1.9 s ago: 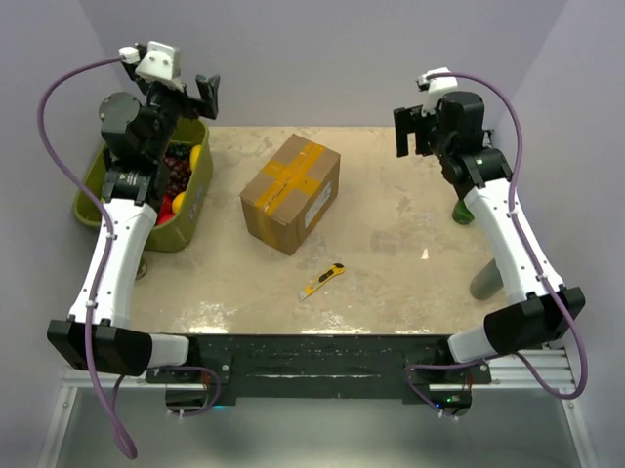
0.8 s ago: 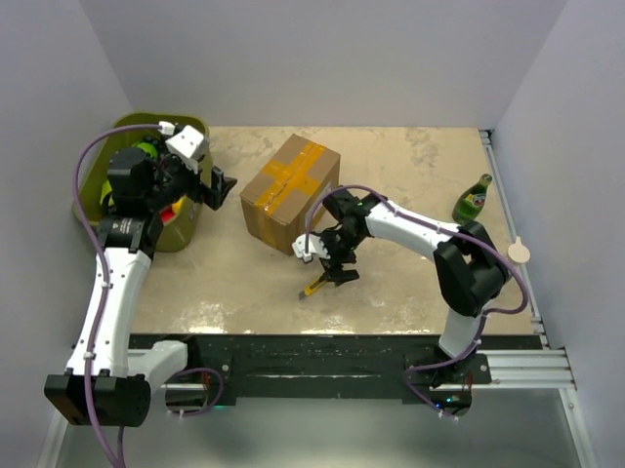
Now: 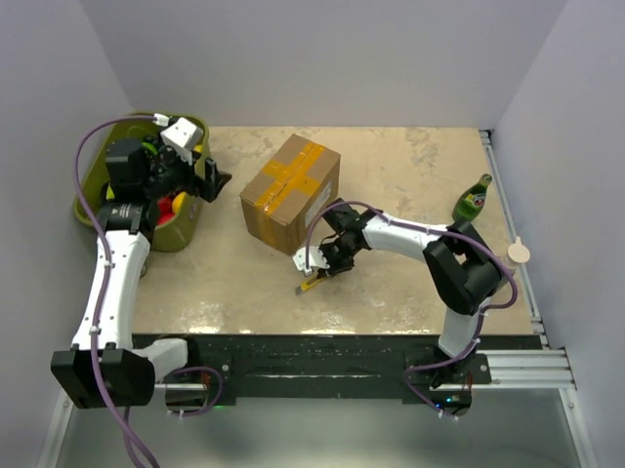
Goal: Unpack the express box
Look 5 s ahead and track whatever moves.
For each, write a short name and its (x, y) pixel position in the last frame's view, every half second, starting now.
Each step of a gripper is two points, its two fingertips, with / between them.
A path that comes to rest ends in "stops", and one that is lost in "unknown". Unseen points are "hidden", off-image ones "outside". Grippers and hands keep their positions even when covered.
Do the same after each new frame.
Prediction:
yellow utility knife: (320, 278) (329, 247) (333, 225) (337, 203) (339, 201) (333, 213) (316, 203) (322, 177) (333, 169) (337, 165) (342, 161)
robot's left gripper: (202, 155)/(231, 174) (277, 181)/(290, 211) (309, 203)/(315, 225) (321, 217)/(322, 222) (324, 216)/(324, 216) (317, 224)/(317, 225) (303, 217)/(304, 217) (310, 191)/(310, 192) (326, 186)/(326, 187) (334, 179)/(334, 179) (335, 181)/(335, 181)
robot's right gripper: (330, 273)/(327, 268) (346, 242)/(345, 235) (346, 217)/(346, 210) (346, 207)/(346, 201) (344, 204)/(344, 199) (352, 185)/(362, 148) (333, 196)/(338, 178) (331, 173)/(332, 160) (329, 168)/(330, 159) (329, 166)/(330, 159) (331, 171)/(331, 166)

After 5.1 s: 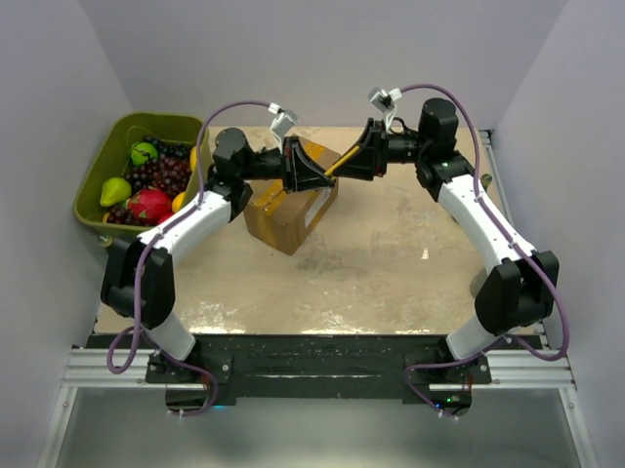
cardboard box with yellow tape: (290, 194) (290, 194) (290, 194) (290, 194) (290, 194) (290, 194) (293, 195) (299, 198) (305, 208) (307, 219) (310, 221)
yellow utility knife: (343, 160) (342, 161) (342, 160) (340, 156) (353, 145) (369, 130) (362, 130) (355, 148) (366, 160) (388, 161) (363, 128)
robot's left gripper: (335, 181)/(335, 182) (335, 183)/(335, 184) (335, 183)/(335, 184) (335, 183)/(335, 184) (304, 144)/(317, 162) (241, 161)/(258, 172) (245, 218)/(245, 218) (249, 214)/(249, 214) (254, 209)/(254, 209) (248, 206)/(256, 210) (233, 174)/(257, 189)
robot's right gripper: (332, 172)/(332, 167) (332, 172)/(331, 169) (332, 172)/(332, 169) (331, 170)/(331, 168) (346, 149)/(347, 147) (371, 112)/(374, 111) (340, 136)/(343, 135) (332, 150)/(335, 149) (354, 190)/(357, 188) (382, 179)/(385, 177) (349, 125)/(351, 122)

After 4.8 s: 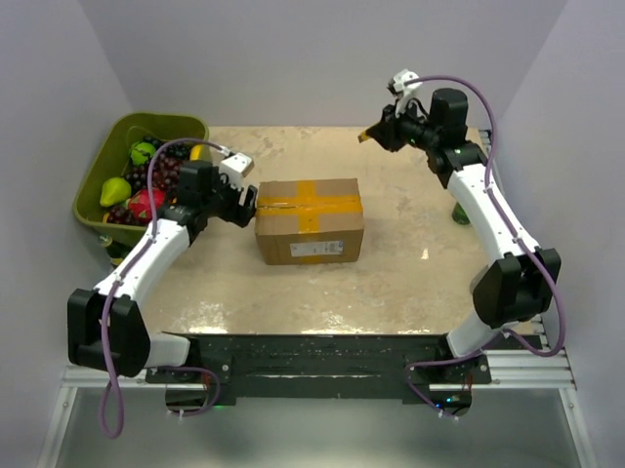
yellow utility knife: (377, 130) (341, 126) (314, 154) (287, 181) (272, 186) (270, 184) (270, 185) (274, 185) (279, 184) (283, 183) (289, 182)
robot's left gripper: (234, 198)/(256, 211) (252, 153)/(272, 168) (277, 183)/(285, 189) (277, 190)/(283, 192) stops
robot's right gripper: (368, 131)/(370, 129) (334, 129)/(335, 126) (301, 157)/(301, 153) (281, 192)/(281, 188) (264, 194)/(264, 191) (264, 192)/(264, 188) (264, 197)/(263, 193) (271, 195)/(271, 191) (277, 192)/(276, 189) (284, 190)/(284, 187) (289, 191)/(290, 188)

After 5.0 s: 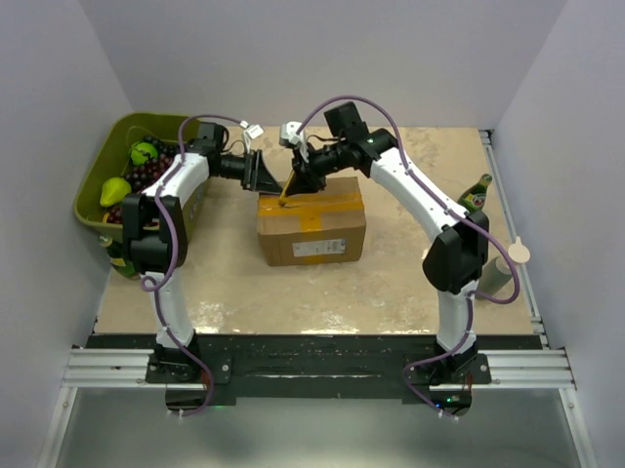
cardboard box with yellow tape: (311, 221) (311, 221) (312, 221) (316, 221) (323, 221) (333, 219) (337, 218) (337, 218) (334, 217) (326, 213) (323, 212)
yellow utility knife: (289, 182) (296, 183) (303, 183) (310, 183) (321, 182) (332, 180) (336, 179) (336, 179) (334, 178) (330, 174) (328, 172)
robot's left gripper: (279, 191)/(284, 192) (280, 191)/(284, 192) (280, 191)/(284, 192) (282, 192)/(286, 193) (284, 193)/(288, 194) (278, 179)/(287, 190) (297, 174)/(308, 204) (315, 198)/(317, 229) (307, 201)/(307, 230) (291, 196)/(292, 222) (284, 185)/(285, 212)
robot's right gripper: (288, 191)/(289, 187) (297, 189)/(297, 186) (304, 189)/(304, 186) (311, 190)/(311, 187) (322, 188)/(322, 185) (332, 187)/(332, 184) (336, 185)/(336, 182) (336, 184)/(336, 182) (335, 184)/(336, 181) (327, 185)/(328, 182) (325, 180)/(325, 177)

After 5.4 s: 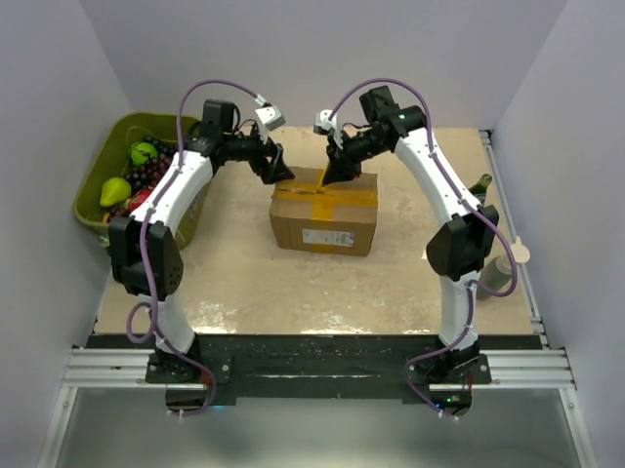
yellow utility knife: (328, 172) (332, 171) (337, 171) (348, 170) (355, 170) (361, 169) (375, 169) (393, 166) (420, 160) (414, 145) (412, 155)
robot's left gripper: (282, 155)/(294, 175) (288, 169)/(303, 174) (288, 170)/(302, 176) (288, 168)/(301, 175) (288, 166)/(301, 175) (288, 165)/(301, 174) (288, 164)/(301, 174) (288, 165)/(301, 175) (286, 147)/(301, 168) (332, 186)/(328, 221) (326, 192)/(332, 223)
robot's right gripper: (325, 180)/(325, 177) (325, 179)/(325, 176) (334, 182)/(335, 179) (345, 180)/(345, 177) (351, 177)/(352, 174) (357, 174)/(358, 171) (373, 173)/(374, 170) (391, 171)/(392, 168) (412, 161)/(415, 159) (411, 144)/(413, 144) (411, 157)/(413, 158)

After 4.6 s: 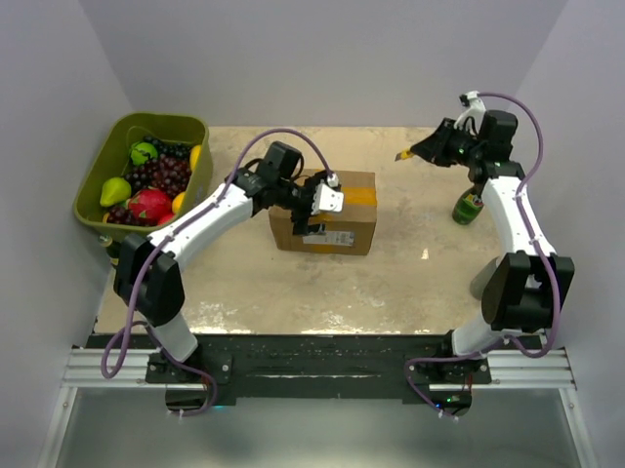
cardboard box with yellow tape: (323, 212) (322, 210) (323, 206) (323, 206) (323, 206) (324, 206) (325, 205) (326, 203) (328, 202) (326, 198) (319, 192)
yellow utility knife: (417, 149) (410, 157) (404, 149) (399, 157) (394, 162) (393, 167) (392, 172) (396, 175) (399, 178) (402, 180) (406, 181)
robot's left gripper: (331, 198)/(326, 233) (323, 192)/(332, 221) (322, 190)/(335, 218) (322, 190)/(335, 218) (322, 190)/(335, 218) (322, 190)/(336, 218) (322, 190)/(336, 217) (324, 188)/(338, 214) (324, 188)/(338, 214) (324, 187)/(339, 212) (314, 175)/(333, 196)
robot's right gripper: (414, 148)/(417, 149) (408, 155)/(410, 157) (401, 146)/(402, 148) (396, 156)/(396, 158) (390, 159)/(390, 162) (388, 165)/(388, 167) (387, 171)/(388, 174) (391, 172)/(392, 174) (397, 177)/(397, 179) (400, 189)/(401, 191) (398, 208)/(399, 211)

